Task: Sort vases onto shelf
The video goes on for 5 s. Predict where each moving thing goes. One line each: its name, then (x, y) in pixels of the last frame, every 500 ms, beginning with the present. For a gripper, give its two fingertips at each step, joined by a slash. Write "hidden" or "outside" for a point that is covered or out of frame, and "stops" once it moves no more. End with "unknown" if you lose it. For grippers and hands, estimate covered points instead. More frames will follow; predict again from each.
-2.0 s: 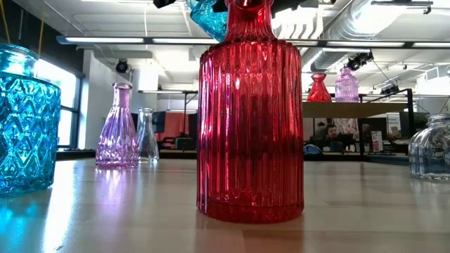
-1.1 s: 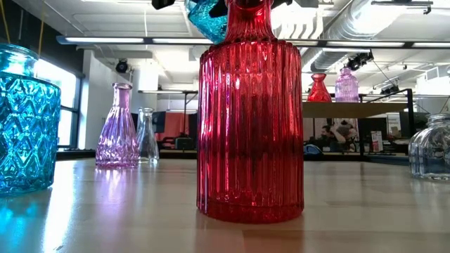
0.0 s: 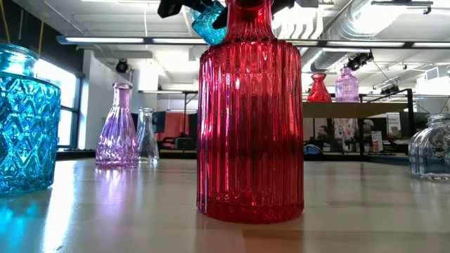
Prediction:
small blue glass vase: (214, 23) (215, 24) (217, 26) hidden (264, 20) (267, 20) (284, 9) (293, 1) (291, 1) (290, 0) (270, 9)
robot's left gripper: (209, 15)/(212, 11) (209, 18)/(214, 9) (203, 3)/outside outside outside outside outside outside outside stops
robot's right gripper: (215, 25)/(222, 38) (217, 29)/(225, 41) (221, 32)/(228, 44) (232, 18)/(242, 31) (251, 15)/(264, 26) (261, 21)/(275, 29) (278, 7)/(290, 17) outside/(314, 5) outside/(324, 9) outside/(295, 3) (261, 11)/(275, 19)

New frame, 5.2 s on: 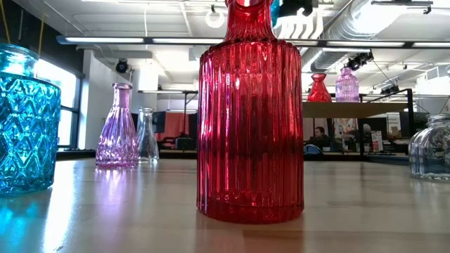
small blue glass vase: (263, 12) (269, 19) (281, 28) (294, 38) (291, 45) hidden hidden hidden hidden hidden hidden
robot's right gripper: (256, 8)/(270, 16) (261, 14)/(276, 21) (285, 20)/(298, 29) (289, 35)/(301, 44) (277, 49)/(290, 57) (262, 64)/(275, 72) (245, 77)/(259, 82) (251, 77)/(266, 81) (246, 81)/(261, 84) (247, 87)/(262, 89) (246, 88)/(262, 90)

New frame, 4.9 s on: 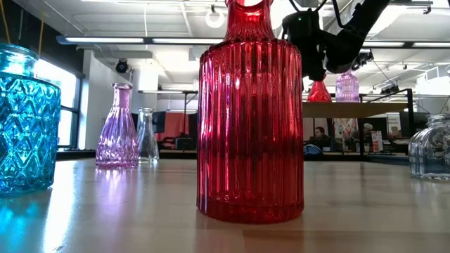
robot's right gripper: (246, 88)/(262, 91) (245, 89)/(262, 91) (246, 96)/(265, 99) (248, 85)/(267, 88) (255, 70)/(274, 73) (260, 35)/(275, 45) (270, 50)/(283, 62) (275, 65)/(283, 71) (270, 79)/(279, 85) (264, 84)/(273, 89) (251, 81)/(260, 87)

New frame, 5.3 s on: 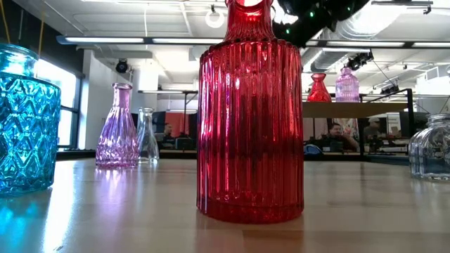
robot's left gripper: outside outside outside (141, 0)/outside (133, 17)/(131, 11) (136, 18)/(135, 12) (136, 18)/(135, 11) (139, 17)/(138, 10) (143, 14)/(143, 7) stops
robot's right gripper: (249, 72)/(258, 77) (250, 46)/(257, 50) (251, 29)/(258, 35) (282, 30)/(290, 37) (330, 24)/(339, 30) (357, 4)/(368, 13) (389, 13)/(401, 21) (428, 53)/(442, 56) (446, 89)/outside (440, 102)/outside (436, 102)/outside

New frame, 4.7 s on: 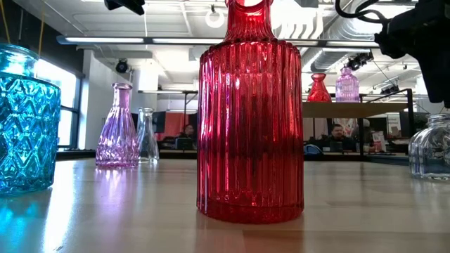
squat clear glass vase: (440, 148) (440, 148) (440, 148) (442, 149) (445, 149) (445, 147) (441, 128) (419, 94) (379, 66) (343, 60) (316, 60)
robot's left gripper: (143, 14)/(143, 7) (143, 14)/(143, 7) (143, 14)/(143, 7) (143, 14)/(143, 7) (143, 14)/(143, 7) (143, 14)/(142, 7) (143, 14)/(142, 7) (143, 14)/(142, 7) (143, 14)/(142, 7) (146, 22)/(146, 16) (147, 30)/(148, 26)
robot's right gripper: (437, 102)/outside (433, 104)/(448, 107) (438, 111)/outside (448, 123)/outside (448, 124)/outside (449, 122)/(449, 122) (445, 103)/(445, 103) (416, 64)/(416, 64) (375, 42)/(375, 42) (346, 42)/(346, 42) (324, 45)/(324, 45)

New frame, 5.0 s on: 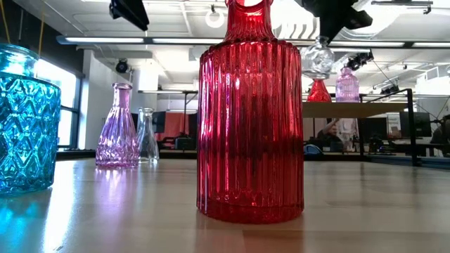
squat clear glass vase: (316, 60) (296, 66) hidden hidden hidden hidden hidden hidden hidden hidden hidden
robot's left gripper: (147, 30)/(148, 26) (146, 33)/(148, 29) (146, 33)/(148, 29) (146, 34)/(148, 29) (146, 34)/(149, 29) (146, 34)/(149, 30) (146, 34)/(149, 30) (146, 34)/(149, 30) (146, 34)/(149, 30) (148, 39)/(152, 35) (150, 44)/(154, 40)
robot's right gripper: (324, 45)/(324, 45) (306, 53)/(306, 53) (293, 63)/(293, 63) (294, 74)/(294, 74) (290, 81)/(290, 81) (290, 81)/(290, 81) (290, 81)/(290, 81) (287, 81)/(290, 82) (289, 76)/(292, 77) (291, 84)/(294, 84) (286, 85)/(289, 85)

